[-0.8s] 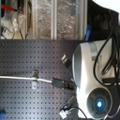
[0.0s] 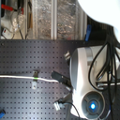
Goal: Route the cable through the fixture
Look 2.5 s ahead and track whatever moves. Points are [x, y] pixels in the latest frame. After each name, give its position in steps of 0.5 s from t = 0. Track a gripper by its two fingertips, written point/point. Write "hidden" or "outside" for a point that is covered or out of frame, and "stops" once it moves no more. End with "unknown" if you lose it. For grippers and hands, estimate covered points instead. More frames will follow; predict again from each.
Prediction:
white cable: [60, 82] [60, 79] [60, 79] [60, 81] stops
robot gripper: [84, 89]/[82, 92] [80, 87]/[77, 90] [75, 85]/[73, 88] [71, 85]/[69, 88] [70, 84]/[69, 87] [69, 84]/[67, 87]

